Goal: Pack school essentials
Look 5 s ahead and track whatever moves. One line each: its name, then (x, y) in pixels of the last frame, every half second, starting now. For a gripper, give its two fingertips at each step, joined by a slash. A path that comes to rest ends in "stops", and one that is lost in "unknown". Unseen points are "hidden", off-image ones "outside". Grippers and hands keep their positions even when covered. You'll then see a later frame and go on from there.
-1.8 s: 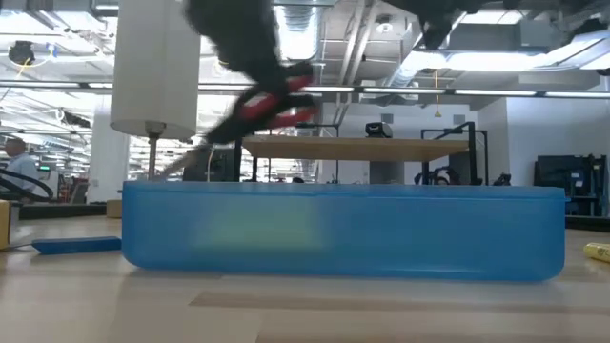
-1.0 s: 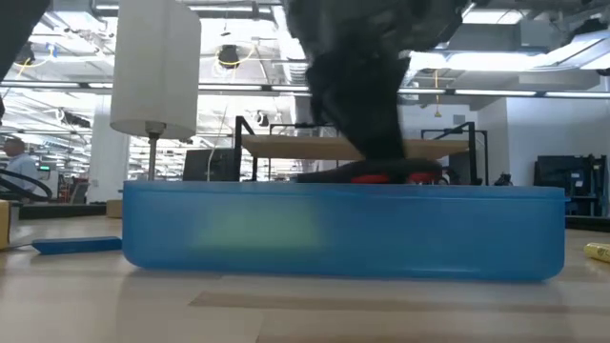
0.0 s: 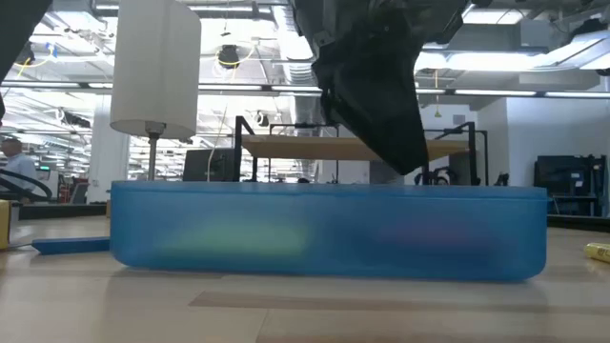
robot's left gripper: (403, 164)/(410, 158) outside outside (196, 27)/(188, 15) (166, 50)/(157, 41) (186, 39)/(180, 32) (190, 31)/(185, 24) (173, 30)/(167, 22) stops
robot's right gripper: outside outside outside outside/(373, 14) (370, 15)/(368, 30) stops

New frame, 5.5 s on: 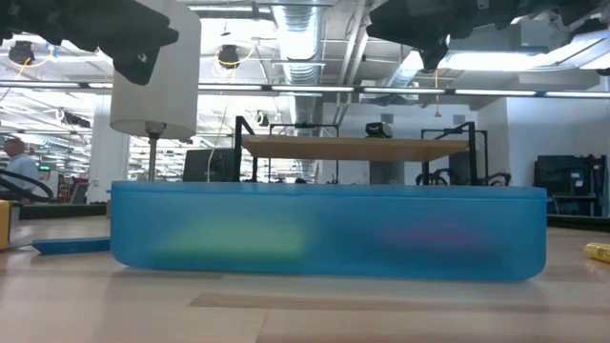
robot's left gripper: (174, 35)/(168, 26) (176, 30)/(169, 22) (176, 27)/(170, 19) (179, 15)/(172, 7) (178, 17)/(171, 9) (178, 16)/(171, 7) outside outside outside outside outside
robot's right gripper: (370, 16)/(368, 31) outside/(371, 15) (483, 28)/(478, 49) outside outside outside outside outside outside outside outside

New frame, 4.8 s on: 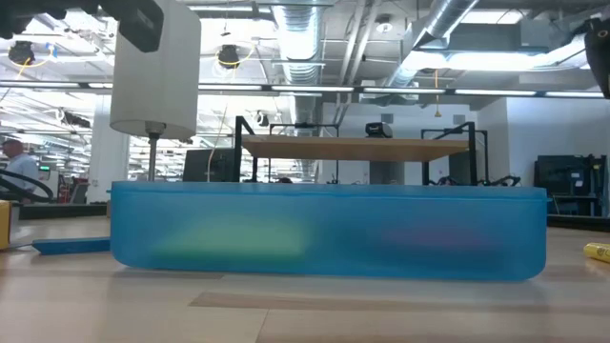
yellow highlighter: (600, 252) (600, 252) (600, 252) (600, 252) (600, 252) (600, 252) (591, 252) (578, 248) (570, 238) (572, 248) (572, 248)

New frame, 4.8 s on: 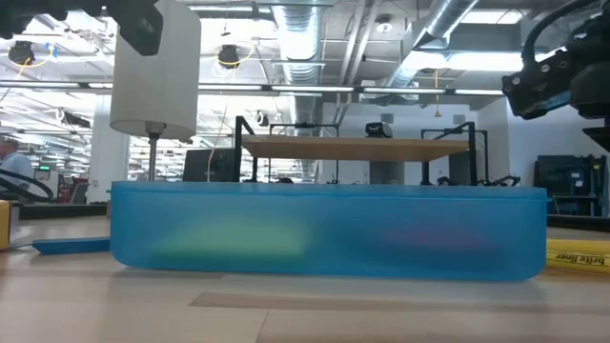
yellow highlighter: (572, 248) (572, 248) (572, 248) (572, 246) (572, 245) (571, 244) (544, 198) (460, 121) (364, 111) (355, 160) (364, 235)
robot's right gripper: outside outside outside outside outside outside outside (522, 133)/(518, 137) (389, 98)/(388, 106) (420, 166)/(415, 172) (467, 148)/(450, 165)

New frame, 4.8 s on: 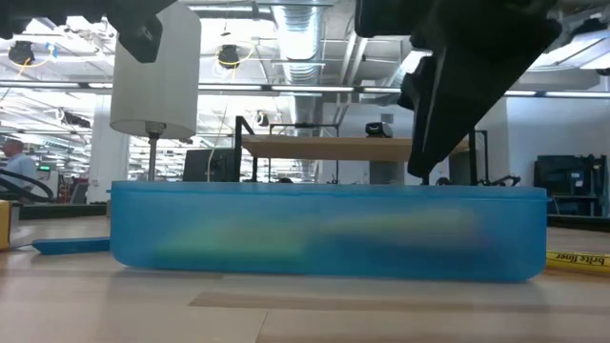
yellow highlighter: (372, 227) (353, 248) (341, 260) stops
yellow highlighter: (581, 261) (581, 261) (581, 261) (582, 261) (583, 260) (566, 249) (560, 242) (557, 238) (557, 236) (557, 234) (554, 230)
robot's right gripper: (424, 158)/(411, 174) outside/(599, 140) outside outside outside outside outside outside outside outside outside

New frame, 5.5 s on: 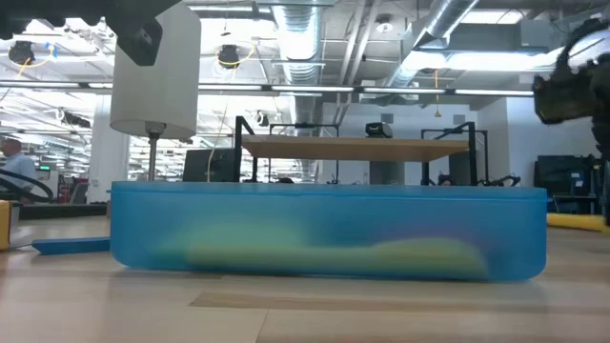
yellow highlighter: (543, 220) (462, 193) hidden hidden hidden hidden hidden hidden (336, 156) (352, 146) (350, 214)
robot's left gripper: outside outside outside outside (179, 1)/outside stops
robot's right gripper: outside (531, 177)/(532, 179) (441, 148)/(442, 149) (370, 151)/(372, 154) (332, 201)/(336, 203) (337, 229)/(343, 228) (347, 230)/(347, 230) (345, 210)/(346, 211) (339, 169)/(339, 170) (356, 137)/(357, 147) (390, 125)/(392, 147)

